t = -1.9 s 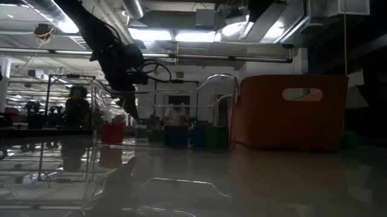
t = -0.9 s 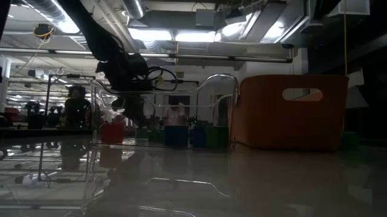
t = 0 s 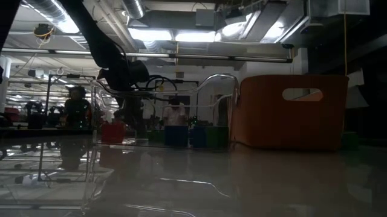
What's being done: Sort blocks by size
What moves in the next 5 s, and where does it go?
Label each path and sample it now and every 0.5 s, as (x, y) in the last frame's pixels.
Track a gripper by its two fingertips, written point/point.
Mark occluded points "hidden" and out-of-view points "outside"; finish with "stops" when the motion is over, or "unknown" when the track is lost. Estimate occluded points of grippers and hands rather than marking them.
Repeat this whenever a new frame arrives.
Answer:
small green block: (141, 133) (141, 133) (135, 101) (141, 60) (154, 53) (156, 134) stops
orange basket: (290, 112) (290, 112) (290, 112) (290, 112) (290, 112) (290, 112) (290, 112) (290, 112) (290, 112) (285, 113) (278, 114)
robot's left gripper: (145, 131)/(142, 134) (143, 131)/(142, 133) (138, 102)/(137, 103) (143, 60)/(142, 56) (157, 53)/(153, 47) (164, 91)/(158, 86) (165, 95)/(158, 90) (165, 95)/(158, 90) (169, 81)/(164, 75) (180, 64)/(178, 59) (180, 67)/(180, 63)
robot's right gripper: outside outside outside outside outside outside outside outside outside (256, 46)/(261, 59) (215, 40)/(220, 50)

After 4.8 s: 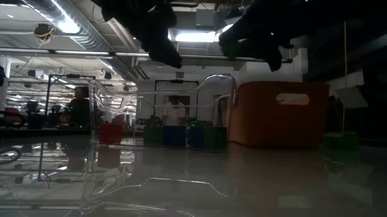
small orange block: hidden hidden hidden hidden hidden hidden hidden hidden hidden (171, 73) (162, 81)
robot's left gripper: (180, 66)/(180, 61) (185, 69)/(187, 65) (186, 80)/(188, 78) (197, 104)/(201, 103) (200, 125)/(202, 125) (198, 132)/(199, 133) (197, 134)/(198, 136) (196, 135)/(196, 137) (199, 96)/(200, 96) (171, 74)/(169, 69) (165, 82)/(157, 77)
robot's right gripper: (220, 34)/(224, 46) (204, 53)/(208, 62) (188, 55)/(197, 68) (220, 53)/(225, 59) (228, 56)/(232, 59) (231, 58)/(235, 61) (238, 46)/(241, 52) (241, 43)/(243, 49) (295, 55)/(301, 58) (340, 82)/(352, 80) (346, 108)/(363, 107)

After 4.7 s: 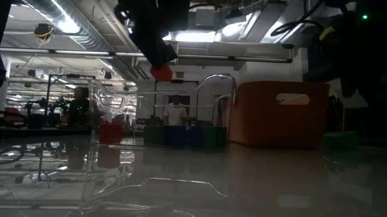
small orange block: (161, 72) (162, 86) (151, 137) (150, 137) (150, 137) (150, 137) (150, 137) (150, 137) (150, 137) (148, 137) (143, 137)
robot's left gripper: (165, 76)/(159, 70) (166, 87)/(157, 84) (165, 87)/(156, 84) (165, 87)/(156, 84) (165, 87)/(156, 84) (166, 87)/(156, 84) (166, 87)/(156, 84) (166, 87)/(156, 84) (179, 82)/(171, 79) (224, 61)/(227, 59) (224, 103)/(228, 106)
robot's right gripper: (349, 90)/(365, 87) (340, 115)/(359, 116) (333, 127)/(354, 126) (337, 140)/(356, 135) (340, 145)/(360, 138) (348, 148)/(369, 141) (363, 146)/(371, 143) (357, 141)/(360, 139) (354, 111)/(357, 109) (355, 81)/(357, 79) (340, 86)/(343, 84)

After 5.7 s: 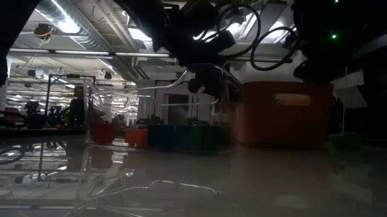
small green block: (146, 135) (146, 135) (146, 135) (148, 136) (152, 136) (153, 136) (154, 136) (153, 136) (151, 135) (150, 135) (146, 135)
small orange block: (137, 137) (137, 137) (137, 137) (140, 137) (146, 137) stops
long green block: (345, 141) (345, 141) (345, 141) (345, 141) (352, 141) stops
orange basket: (278, 115) (267, 115) (255, 115) (257, 115) (275, 114) (280, 114) (281, 114) (280, 114) (275, 114) (271, 113) (270, 113)
clear plastic bin: (163, 113) (163, 113) (163, 113) (164, 114) (165, 115) (166, 116) (166, 116) (164, 116) (161, 117) (157, 117) (153, 117)
small red block: (103, 133) (103, 133) (103, 133) (106, 133) (111, 133) (112, 133) (113, 133) (112, 133) (111, 133) (109, 133) (105, 133)
small blue block: (161, 137) (161, 137) (161, 137) (165, 137) (171, 136) stops
small blue block: (184, 137) (184, 137) (184, 137) (188, 137) (192, 137) stops
robot's left gripper: (243, 91)/(241, 98) (221, 61)/(221, 63) (205, 79)/(197, 77) (198, 105)/(193, 105) (199, 101)/(196, 103) (199, 99)/(197, 101) (189, 108)/(187, 110) (178, 115)/(174, 117) (160, 121)/(159, 121) (149, 123)/(149, 123) (146, 123)/(146, 123)
robot's right gripper: (314, 88)/(316, 86) (314, 84)/(316, 82) (295, 70)/(298, 68) (272, 81)/(274, 81) (282, 87)/(283, 86) (267, 70)/(268, 69) (256, 63)/(257, 64) (246, 68)/(254, 72) (252, 85)/(259, 86) (262, 92)/(262, 92) (273, 88)/(273, 89)

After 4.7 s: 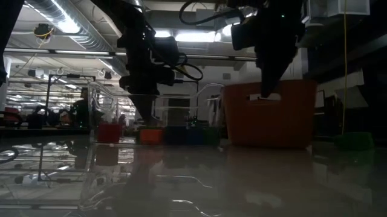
small green block: (149, 135) (145, 135) (141, 135) (138, 135) stops
small orange block: (152, 136) (147, 136) (141, 137) (137, 137) stops
clear plastic bin: (156, 117) (152, 116) (147, 116) (144, 115) stops
small red block: (109, 133) (102, 133) (95, 133) (90, 133) stops
small blue block: (175, 136) (171, 136) (167, 136) (164, 136) stops
small blue block: (195, 136) (191, 136) (188, 136) (184, 136) stops
small green block: (211, 136) (208, 136) (205, 136) (202, 136) stops
robot's left gripper: (146, 123)/(146, 123) (146, 124)/(146, 124) (139, 124)/(139, 124) (140, 125)/(138, 125) (157, 103)/(155, 101) (153, 65)/(152, 62) (155, 63)/(153, 59) (145, 51)/(143, 47) (126, 52)/(123, 47) (123, 47)/(120, 41) (122, 47)/(120, 41)
robot's right gripper: (265, 91)/(265, 92) (283, 85)/(283, 86) (295, 83)/(293, 84) (297, 83)/(289, 87) (303, 58)/(292, 63) (343, 65)/(330, 67) (383, 114)/(364, 112) (364, 121)/(348, 120) (361, 121)/(347, 120) (354, 113)/(341, 112) (359, 120)/(345, 118)

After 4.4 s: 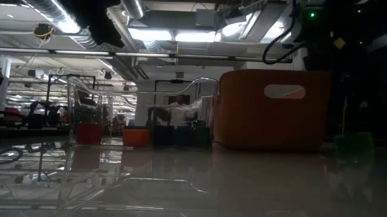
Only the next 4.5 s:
long green block: (354, 141) (354, 141) (354, 141) (353, 142) (353, 142) (357, 140) (366, 136) (367, 135) (365, 108) (310, 56)
robot's right gripper: (355, 109)/(342, 108) (359, 120)/(345, 118) (363, 120)/(348, 119) (367, 127)/(352, 126) (365, 134)/(350, 132) (361, 133)/(354, 132) (369, 126)/(364, 126) (368, 126)/(367, 126) (374, 104)/(374, 104) (321, 47)/(321, 47)

